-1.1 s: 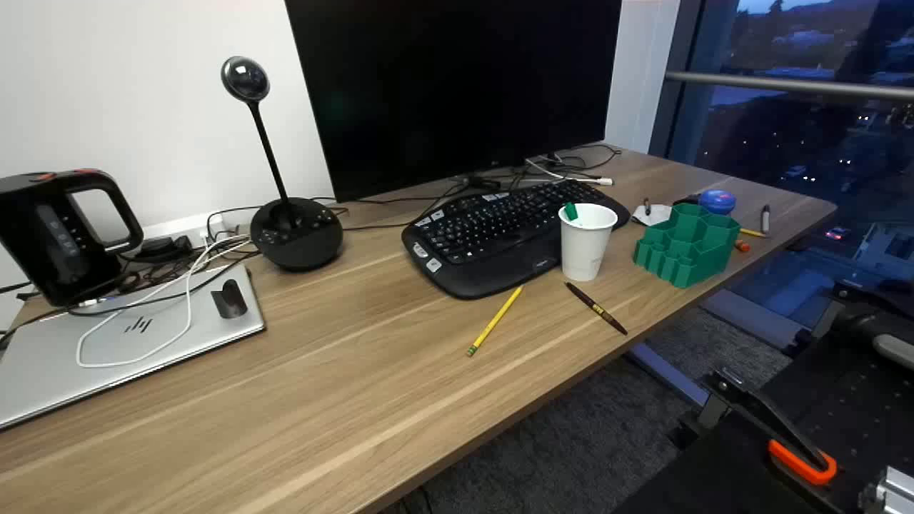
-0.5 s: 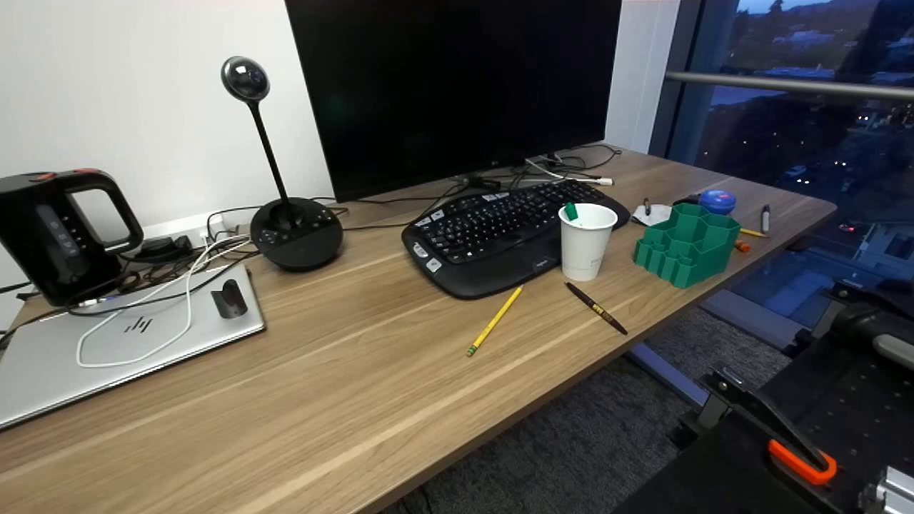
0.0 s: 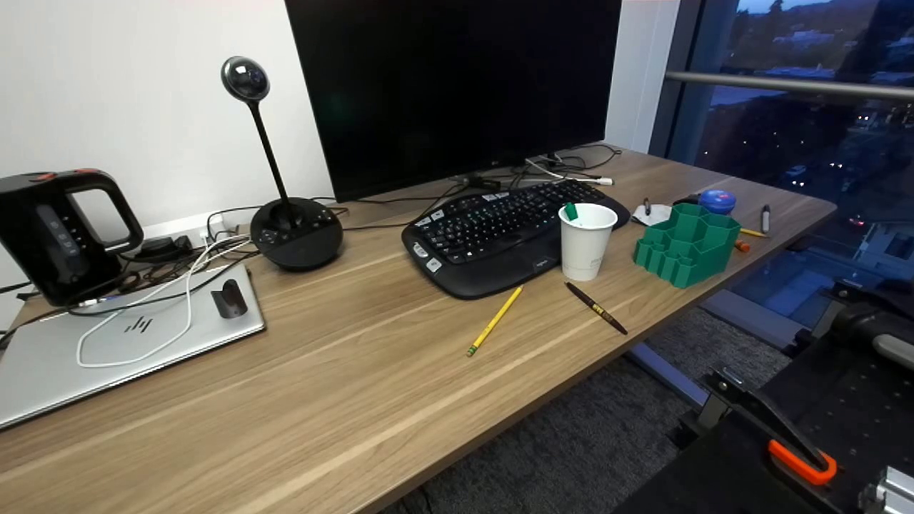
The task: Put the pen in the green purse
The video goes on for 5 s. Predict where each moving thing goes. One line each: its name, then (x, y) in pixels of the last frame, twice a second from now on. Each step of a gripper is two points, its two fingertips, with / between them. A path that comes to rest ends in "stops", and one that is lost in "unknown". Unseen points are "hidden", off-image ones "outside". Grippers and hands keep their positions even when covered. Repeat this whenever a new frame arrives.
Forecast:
gray marker pen with black cap: (765, 218) (765, 218) (765, 218) (765, 218) (765, 218) (766, 218) (770, 216) (774, 214) (762, 187) (720, 149) (676, 142)
gripper: outside (894, 30)/(851, 34) (881, 103)/(822, 110) (807, 151)/(753, 148) (798, 182)/(746, 180) (792, 206)/(741, 205) (788, 215)/(748, 216) (778, 217)/(767, 217) (767, 192)/(757, 192) (717, 127)/(708, 127) (668, 132)/(660, 133)

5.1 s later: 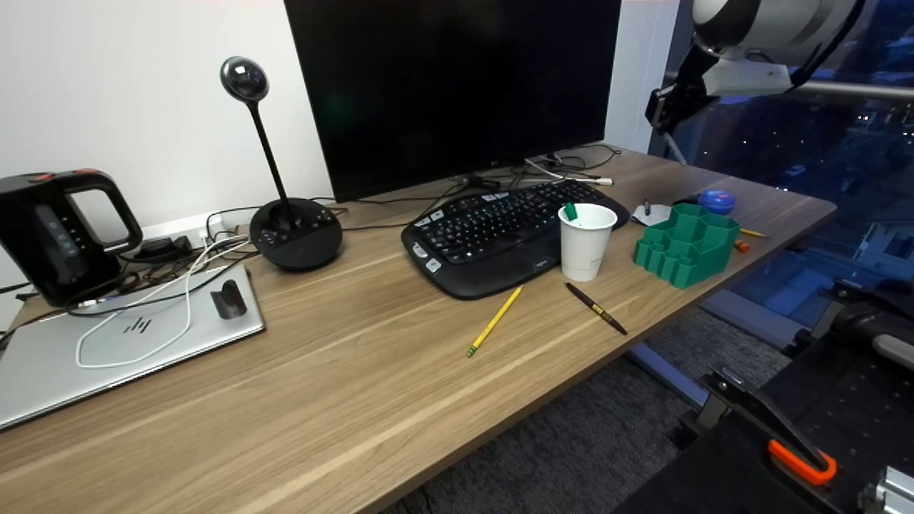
gray marker pen with black cap: (670, 141) (652, 162) (701, 191) (735, 174) (726, 154) (722, 161) (706, 181) (695, 203) (694, 214) (697, 220) (699, 226)
gripper: (662, 135)/(655, 136) (635, 154)/(629, 155) (682, 179)/(677, 182) (718, 159)/(714, 161) (714, 143)/(710, 145) (710, 150)/(706, 152) (693, 169)/(689, 172) (681, 196)/(677, 199) (683, 209)/(676, 216) (694, 191)/(677, 203) (764, 157)/(735, 161)

